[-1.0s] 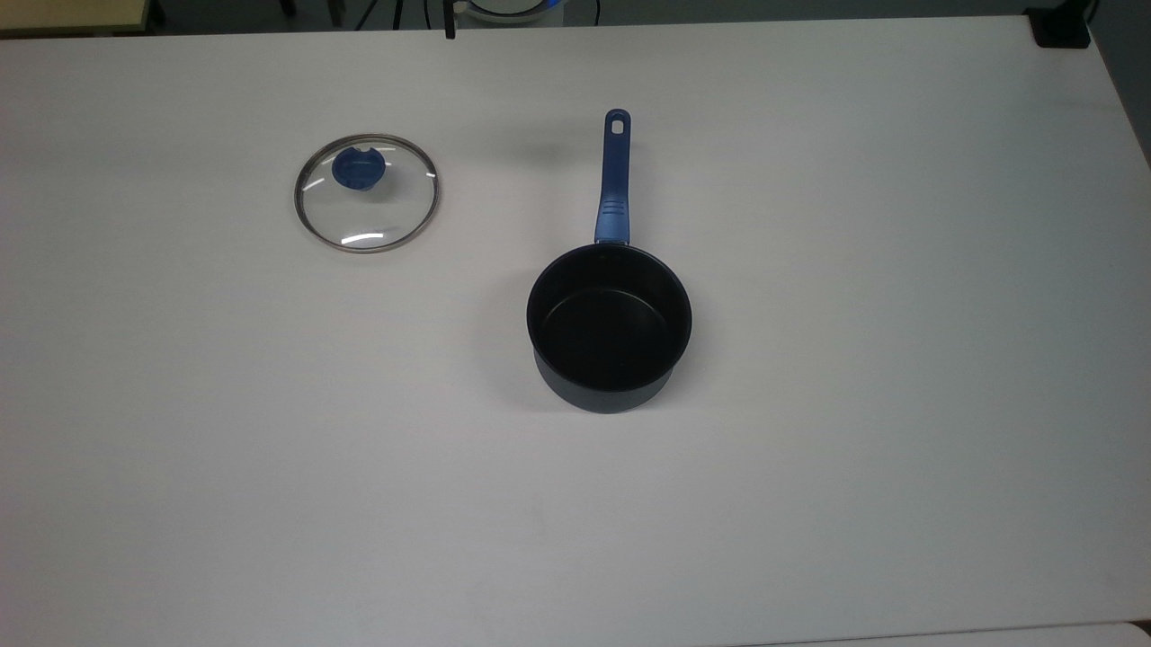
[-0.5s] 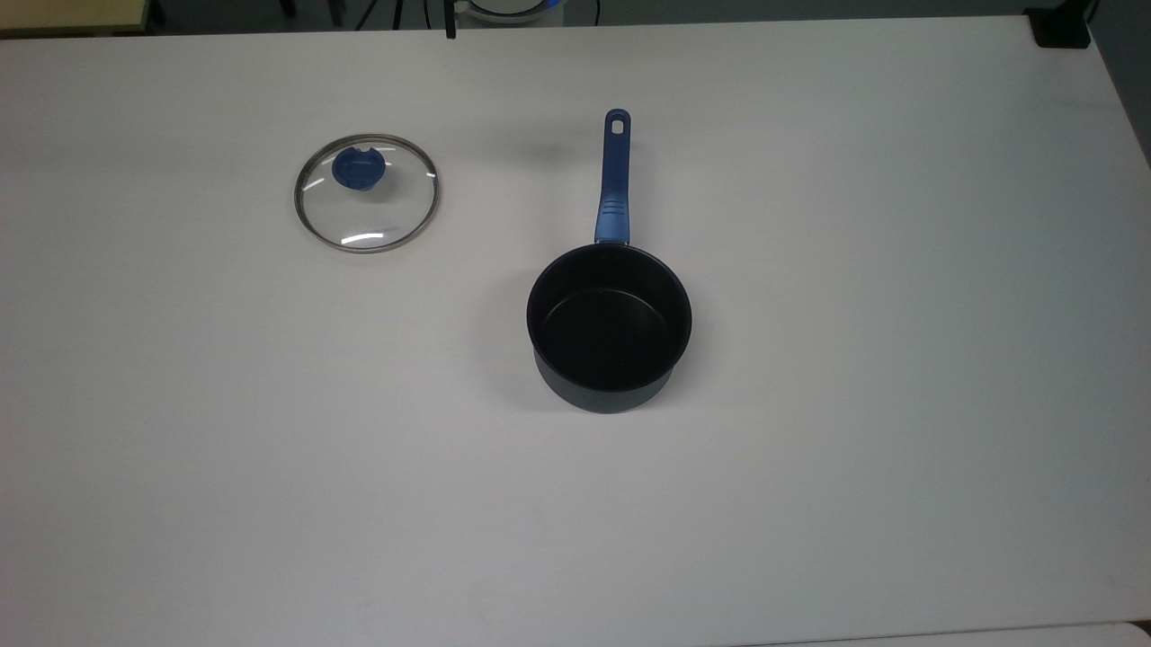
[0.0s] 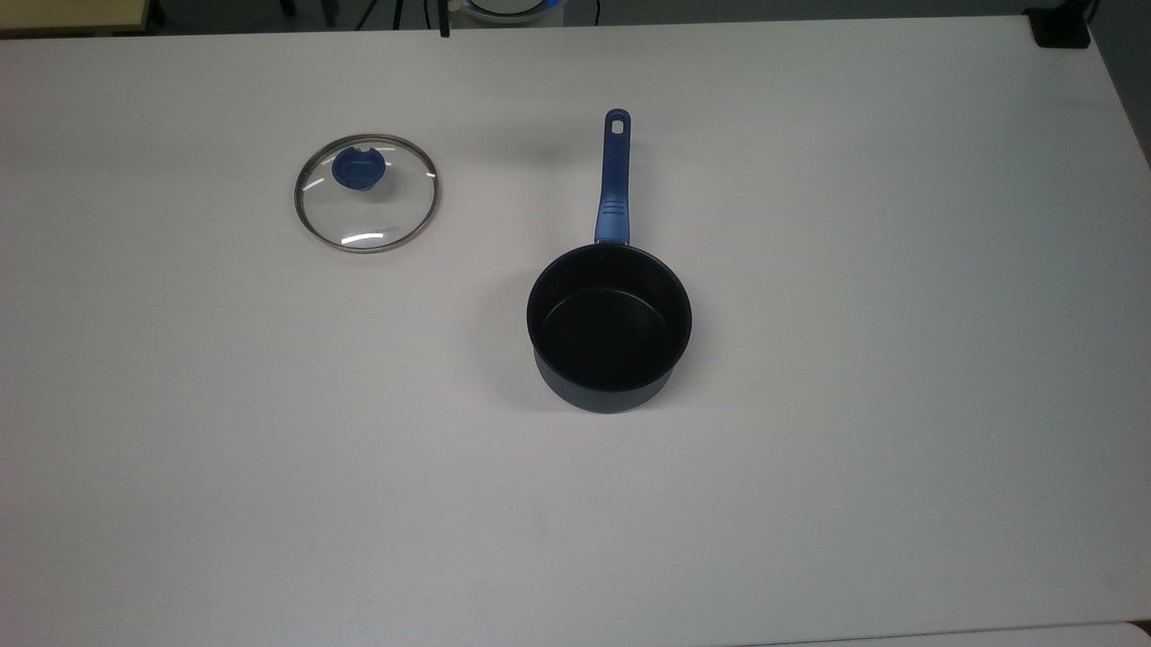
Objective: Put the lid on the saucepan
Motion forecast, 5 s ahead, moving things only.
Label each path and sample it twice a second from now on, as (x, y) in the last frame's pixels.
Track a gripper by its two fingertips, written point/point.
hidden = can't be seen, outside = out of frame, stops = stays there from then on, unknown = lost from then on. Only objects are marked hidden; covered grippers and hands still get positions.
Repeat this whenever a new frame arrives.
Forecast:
glass lid with blue knob: (367, 190) (367, 190) (367, 190) (367, 190) (372, 185) (466, 214) (592, 288) (616, 303) (622, 302) (610, 306) (610, 306)
robot gripper: (331, 25)/(444, 36) (300, 63)/(399, 69) (297, 137)/(384, 144) (318, 177)/(389, 191) (329, 168)/(380, 181) (418, 189)/(477, 204) (549, 256)/(611, 281) (580, 273)/(640, 302) (585, 275)/(647, 305) (554, 263)/(635, 306) (471, 171)/(550, 230)

